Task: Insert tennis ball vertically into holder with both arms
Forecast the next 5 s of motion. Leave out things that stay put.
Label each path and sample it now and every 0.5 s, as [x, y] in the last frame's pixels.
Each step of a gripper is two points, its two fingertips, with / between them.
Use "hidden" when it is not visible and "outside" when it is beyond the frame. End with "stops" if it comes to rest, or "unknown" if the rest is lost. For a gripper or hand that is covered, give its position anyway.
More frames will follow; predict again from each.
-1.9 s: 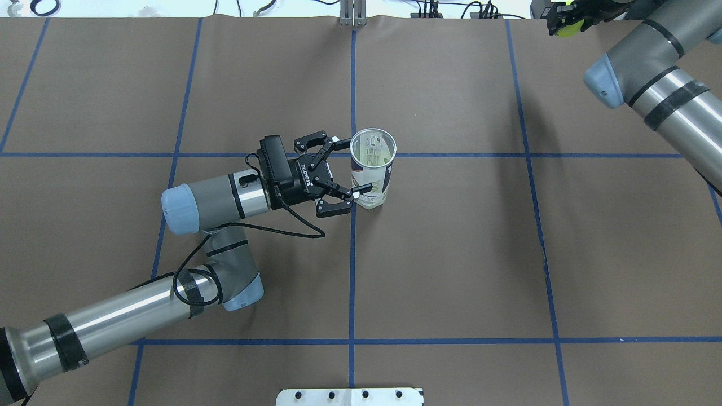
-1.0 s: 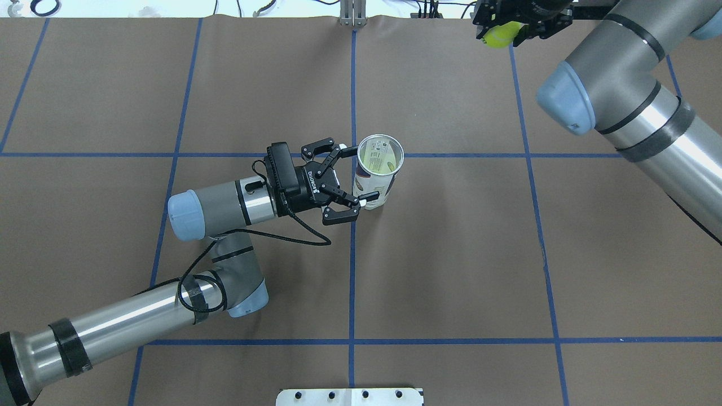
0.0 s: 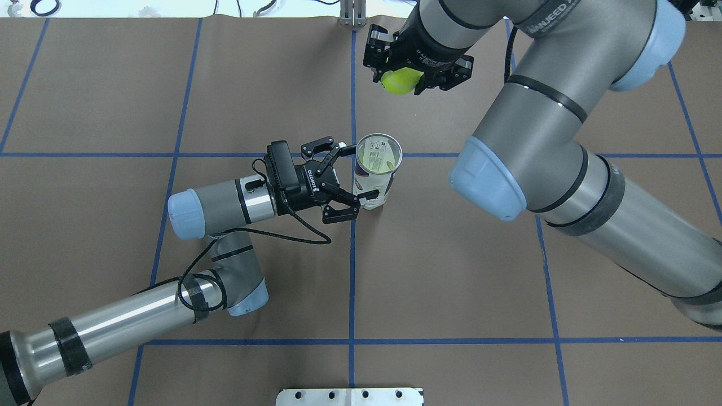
yellow tennis ball: [400, 76] [386, 116] [378, 144] [377, 149] [375, 155] [375, 161] [375, 167] stops
robot's left gripper: [361, 149]/[377, 191] [361, 149]/[377, 191] [361, 149]/[377, 191] [360, 149]/[376, 191] [361, 149]/[377, 191] [361, 149]/[377, 191] [360, 149]/[376, 191] [360, 149]/[376, 191] [360, 148]/[376, 190] [350, 120]/[368, 163] [299, 71]/[321, 114]
robot's right gripper: [377, 80]/[414, 90] [362, 130]/[400, 138] [361, 151]/[399, 158] [352, 151]/[407, 160] [350, 150]/[406, 159] [360, 153]/[401, 158] [378, 153]/[378, 153] [371, 146]/[371, 146] [386, 96]/[423, 102] [480, 22]/[538, 30] outside

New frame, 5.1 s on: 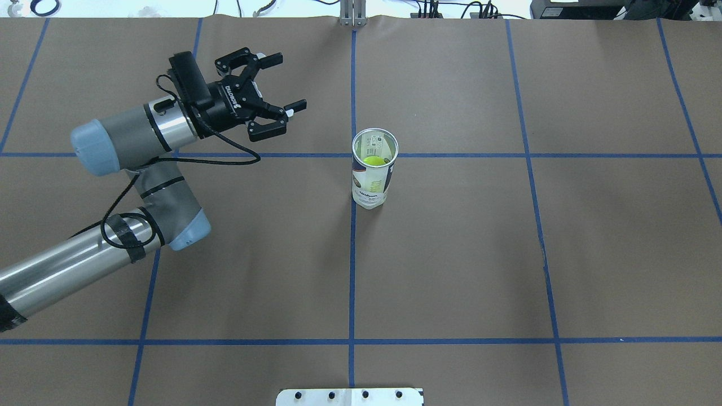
robot's left gripper: [283, 60]/[306, 103] [193, 10]/[218, 53] outside/[86, 7] outside outside outside outside outside outside outside outside

